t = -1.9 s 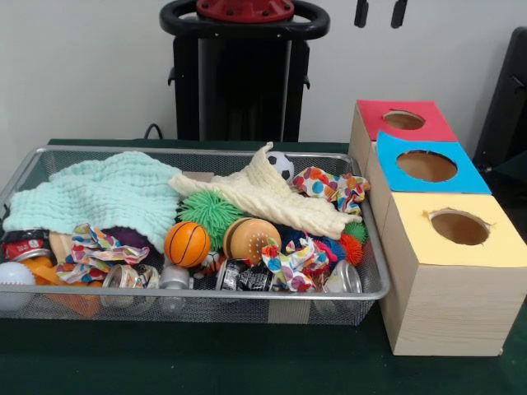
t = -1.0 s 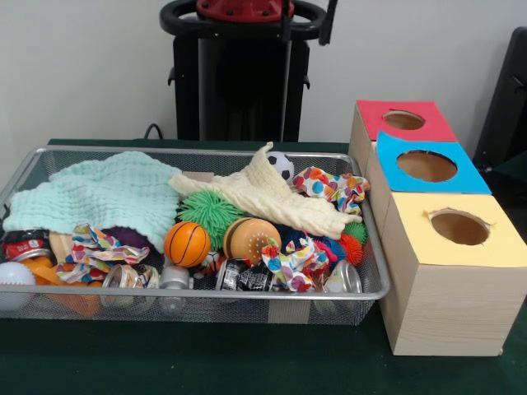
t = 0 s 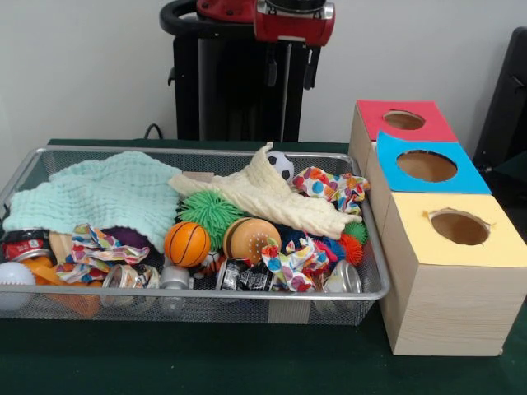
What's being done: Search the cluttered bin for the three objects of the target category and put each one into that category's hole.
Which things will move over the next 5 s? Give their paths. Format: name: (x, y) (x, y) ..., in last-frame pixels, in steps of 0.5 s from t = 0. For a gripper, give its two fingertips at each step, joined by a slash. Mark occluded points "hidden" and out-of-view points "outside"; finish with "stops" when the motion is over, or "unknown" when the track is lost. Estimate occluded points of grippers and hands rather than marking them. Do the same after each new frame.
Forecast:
gripper: (299, 86)/(271, 84) (300, 105)/(271, 103) (271, 109)/(240, 107) (213, 75)/(180, 71) (217, 68)/(184, 65) (286, 84)/(253, 84) (337, 87)/(306, 87) (383, 87)/(353, 90) (405, 84)/(376, 87) (376, 77)/(344, 75) (345, 83)/(314, 76)

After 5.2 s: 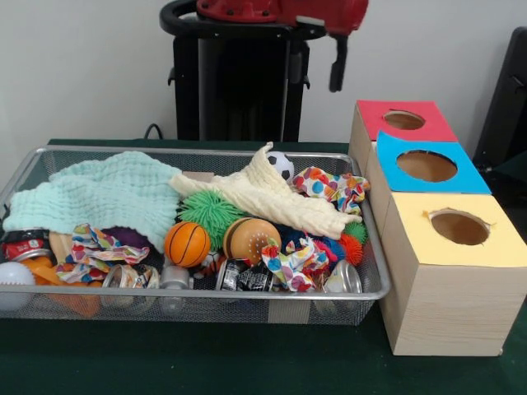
gripper: (316, 88)/(286, 82) (263, 94)/(229, 90) (295, 91)/(255, 87) (318, 100)/(280, 99) (310, 88)/(280, 89) (316, 79)/(286, 80) (322, 83)/(291, 84) (330, 101)/(298, 103) (335, 126)/(303, 128) (335, 146)/(301, 148) (331, 135)/(296, 137)

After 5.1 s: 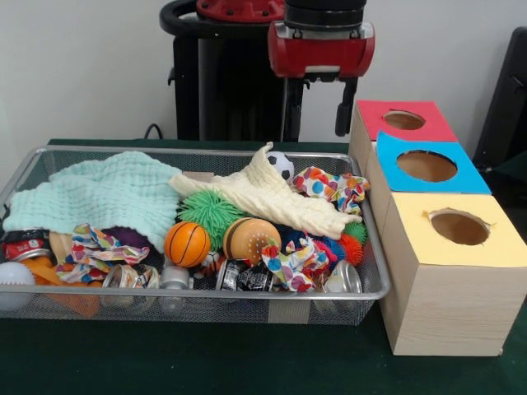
gripper: (331, 133)/(295, 135) (330, 103)/(292, 103) (311, 89)/(311, 89) (316, 87)/(302, 87) (325, 88)/(286, 87) (324, 88)/(287, 87) (323, 90)/(285, 89) (315, 99)/(277, 98) (307, 113)/(270, 113) (306, 118)/(269, 118) (313, 108)/(272, 107)

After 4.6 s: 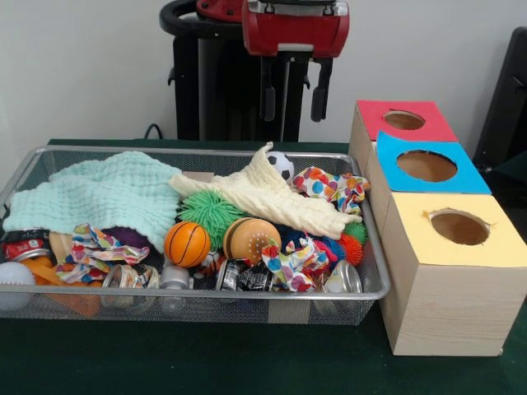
gripper: (306, 118)/(269, 118) (314, 102)/(272, 100) (313, 96)/(270, 94) (303, 107)/(266, 107) (309, 109)/(272, 109) (325, 123)/(289, 124) (327, 156)/(291, 158) (325, 172)/(289, 174) (310, 193)/(274, 194) (302, 205)/(267, 207) (301, 217)/(267, 218)

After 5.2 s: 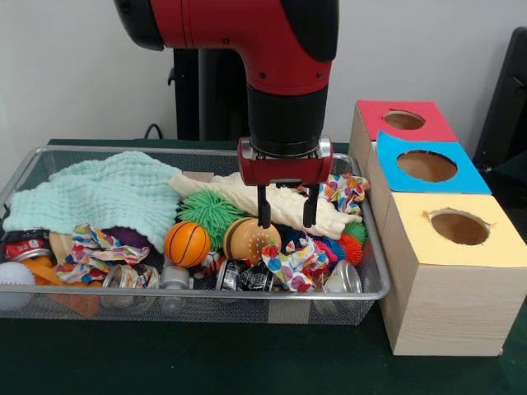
crumpled polka-dot paper: (296, 263) (296, 263) (296, 263) (295, 263) (293, 263) (292, 262) (298, 261) (307, 266) stops
gripper: (299, 225)/(267, 227) (298, 232)/(268, 234) (299, 240)/(269, 241) (296, 246)/(264, 247) (296, 247)/(264, 247) (298, 244)/(264, 244) (300, 229)/(270, 229) (288, 244)/(288, 244) (306, 245)/(271, 245) (307, 243)/(272, 243) (305, 246)/(270, 247)

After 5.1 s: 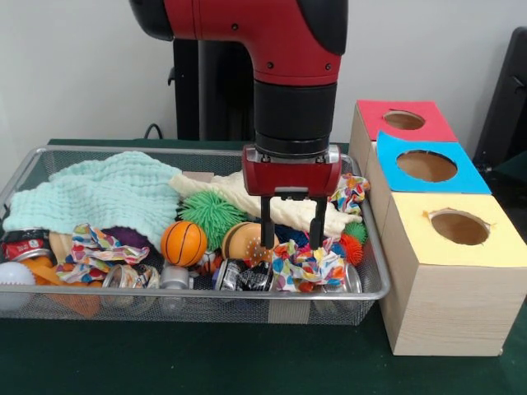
crumpled polka-dot paper: (307, 266) (308, 266) (307, 265) (306, 261) (306, 245) (309, 230) (314, 207) (313, 193) (314, 180) (315, 170) (316, 158)
gripper: (305, 246)/(270, 247) (297, 253)/(279, 253) (284, 254)/(284, 254) (284, 243)/(284, 243) (288, 211)/(288, 211) (291, 195)/(291, 195) (296, 172)/(296, 172) (297, 156)/(297, 156) (297, 142)/(297, 142) (298, 130)/(298, 130) (299, 117)/(299, 117)

